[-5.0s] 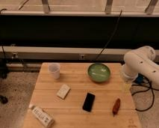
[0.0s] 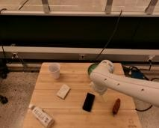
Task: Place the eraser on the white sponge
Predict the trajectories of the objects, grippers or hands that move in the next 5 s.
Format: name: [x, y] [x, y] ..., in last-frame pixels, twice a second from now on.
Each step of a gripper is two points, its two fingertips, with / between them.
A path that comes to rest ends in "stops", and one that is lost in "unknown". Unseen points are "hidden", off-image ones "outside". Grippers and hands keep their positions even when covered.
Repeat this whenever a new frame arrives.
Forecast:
robot's right gripper: [104, 101]/[89, 88] [102, 102]/[87, 90] [100, 103]/[85, 91] [99, 104]/[84, 92] [98, 104]/[83, 93] [97, 104]/[82, 94] [97, 105]/[82, 95] [97, 106]/[82, 96] [97, 106]/[81, 97] [97, 106]/[81, 98] [97, 107]/[82, 99]

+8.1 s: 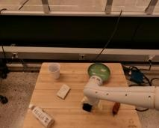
black eraser: [89, 102] [89, 102] [89, 102] [89, 102] [89, 102] [90, 101] [90, 100] [90, 99] [90, 97] [90, 95] [87, 92]
robot's right gripper: [99, 111]/[82, 104] [99, 111]/[82, 105] [99, 112]/[83, 106] [99, 112]/[82, 106] [93, 109]/[84, 106] [90, 107]/[85, 105] [90, 106]/[86, 104] [91, 105]/[86, 103] [91, 103]/[86, 102] [90, 102]/[85, 100] [89, 98]/[84, 97]

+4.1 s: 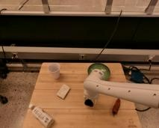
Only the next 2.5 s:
black eraser: [90, 97] [90, 94] [86, 91] [83, 89] [79, 86] [75, 85]
robot's right gripper: [91, 103]/[86, 101] [90, 101]/[85, 99] [88, 97]/[83, 96] [85, 94]/[79, 93] [79, 92]/[74, 92] [76, 91]/[71, 91]

